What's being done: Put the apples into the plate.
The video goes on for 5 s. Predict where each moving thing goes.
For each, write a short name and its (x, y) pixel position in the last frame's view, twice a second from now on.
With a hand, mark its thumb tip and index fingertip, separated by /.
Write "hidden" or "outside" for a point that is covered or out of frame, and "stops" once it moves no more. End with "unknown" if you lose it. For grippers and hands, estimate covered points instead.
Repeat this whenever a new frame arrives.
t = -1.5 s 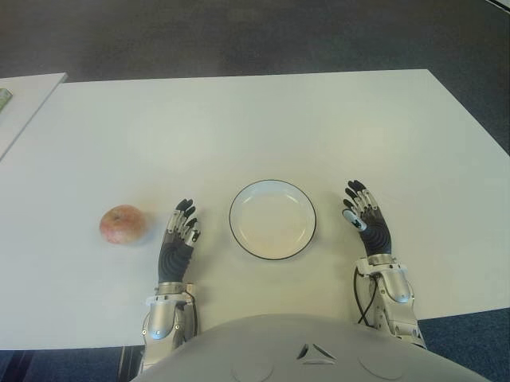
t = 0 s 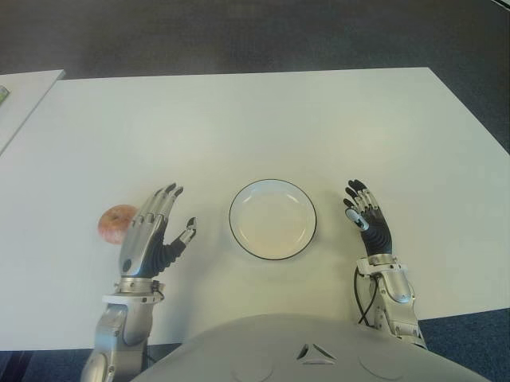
red-yellow apple: (123, 224) (123, 224) (123, 224) (123, 224) (123, 224) (123, 224) (124, 222) (125, 220) (127, 217) (129, 214) (132, 211)
left robot hand: (194, 218)/(182, 188) (178, 212)/(166, 175) (162, 207)/(150, 162) (149, 211)/(137, 165) (138, 223)/(125, 179) (127, 234)/(114, 193) (130, 241)/(116, 201) (134, 243)/(121, 204) (137, 239)/(123, 200) (139, 235)/(126, 196) (143, 230)/(129, 192)
right robot hand: (346, 210)/(349, 181) (347, 209)/(350, 180) (349, 208)/(350, 179) (352, 208)/(353, 179) (357, 209)/(357, 180) (362, 210)/(362, 180) (365, 211)/(364, 180) (366, 211)/(365, 181) stops

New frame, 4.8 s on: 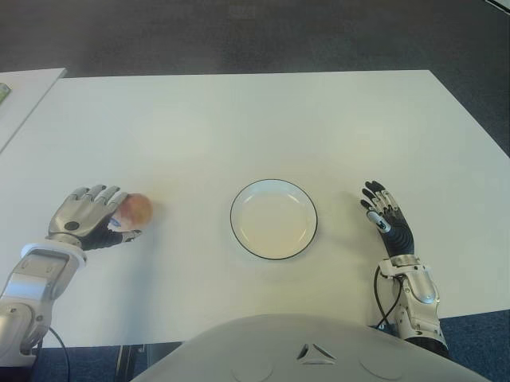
red-yellow apple: (131, 213) (134, 208) (136, 203) (139, 200) (143, 198) (151, 198) (152, 200) (157, 200) (161, 201) (176, 204) (188, 196)
left robot hand: (141, 232)/(127, 194) (145, 227)/(130, 189) (149, 222)/(133, 185) (152, 217)/(136, 181) (155, 216)/(142, 178) (158, 217)/(153, 177) (161, 219)/(155, 177) (166, 220)/(160, 179) (169, 220)/(164, 179) (184, 225)/(181, 183) (196, 218)/(193, 174)

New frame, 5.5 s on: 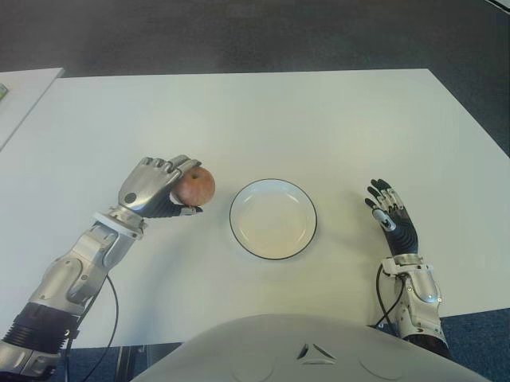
red-yellow apple: (194, 186) (205, 191) (235, 194) (262, 197) (270, 198) (270, 202) (271, 207) (274, 211) (284, 220) (288, 231) (283, 234)
left robot hand: (202, 210)/(201, 163) (212, 214)/(211, 168) (239, 217)/(242, 171) (263, 220)/(270, 174) (271, 221)/(277, 176) (271, 224)/(278, 180) (272, 229)/(278, 186) (280, 229)/(281, 175) (286, 226)/(286, 170) (286, 225)/(287, 172) (275, 208)/(268, 163)
right robot hand: (373, 210)/(371, 181) (372, 208)/(372, 178) (372, 207)/(373, 177) (371, 206)/(374, 176) (371, 206)/(375, 176) (371, 207)/(375, 175) (372, 206)/(375, 175) (369, 206)/(372, 175) (366, 205)/(369, 173) stops

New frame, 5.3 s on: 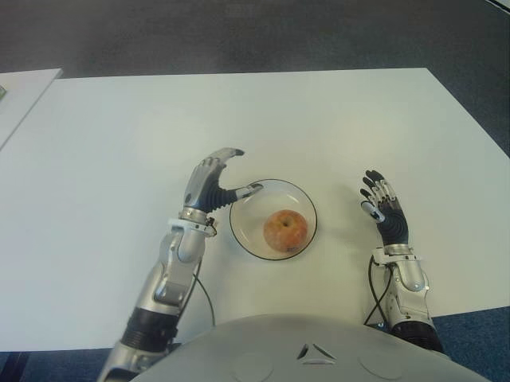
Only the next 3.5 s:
left robot hand: (263, 186)/(244, 153) (203, 193)/(192, 184) (183, 209)/(178, 201) (192, 216)/(188, 207) (199, 213)/(196, 204) (205, 212)/(203, 201) (206, 213)/(207, 203) (205, 213)/(208, 205)

